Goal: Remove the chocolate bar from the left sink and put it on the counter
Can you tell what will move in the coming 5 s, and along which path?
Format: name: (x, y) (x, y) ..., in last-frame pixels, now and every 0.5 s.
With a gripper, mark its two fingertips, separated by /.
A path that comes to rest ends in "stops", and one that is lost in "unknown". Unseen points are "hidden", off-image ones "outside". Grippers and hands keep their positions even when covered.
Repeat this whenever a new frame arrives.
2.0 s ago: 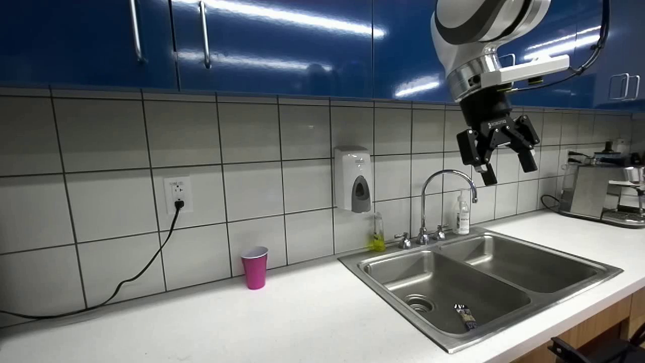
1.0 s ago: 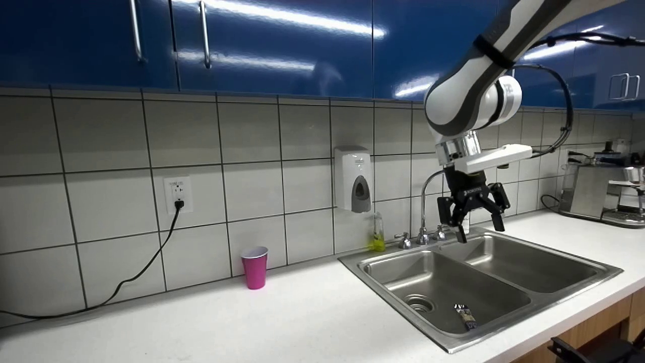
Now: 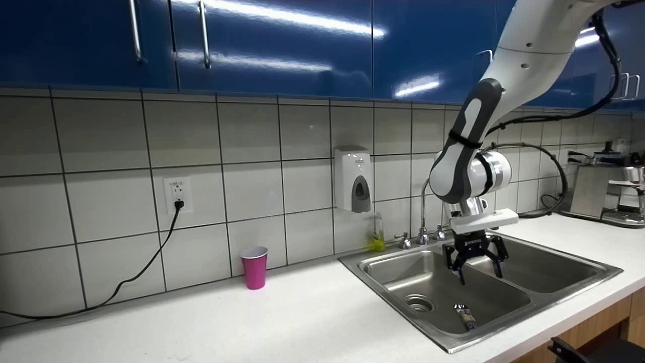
gripper: (497, 277)/(464, 284) (487, 293)/(454, 297) (479, 297)/(449, 301) (487, 301)/(457, 304) (490, 305)/(460, 308) (490, 305)/(460, 309) (488, 307)/(458, 309) (489, 313)/(459, 315) (488, 319)/(459, 321) (485, 319)/(459, 321) (479, 322)/(468, 323)

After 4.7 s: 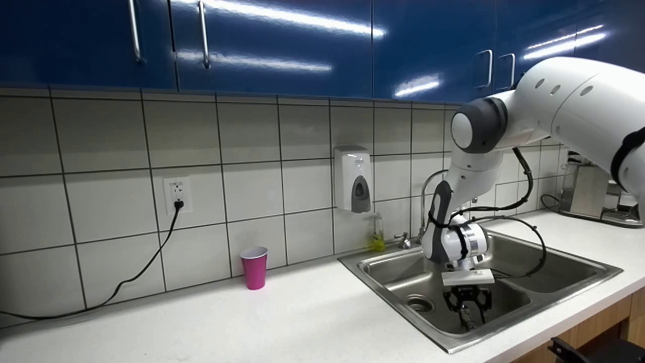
wrapped chocolate bar: (467, 318) (470, 317) (469, 312) (468, 302) (466, 292) (463, 289) (465, 287) (462, 290) (450, 296) (437, 303) (420, 311)
gripper: (483, 321)/(463, 323) (479, 322)/(468, 323) (477, 318)/(467, 318) (474, 300)/(464, 301) (473, 293)/(462, 294) (467, 288)/(457, 290) (470, 283)/(459, 286) (465, 286)/(455, 290) (453, 290)/(445, 296) (434, 296)/(426, 303) (416, 302)/(409, 310)

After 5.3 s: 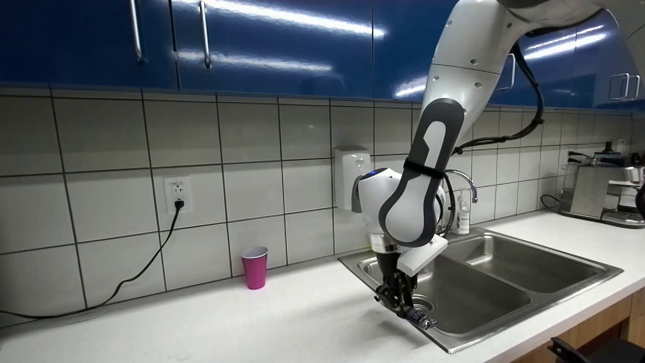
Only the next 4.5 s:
wrapped chocolate bar: (411, 315) (400, 321) (389, 328) stops
gripper: (408, 307)/(401, 315) (393, 319)/(387, 328) (388, 323)/(381, 334) (391, 310)/(374, 331) (396, 300)/(377, 318) (406, 289)/(386, 304) (424, 282)/(402, 295) (444, 278)/(420, 290) (468, 282)/(441, 293) (490, 290)/(462, 302)

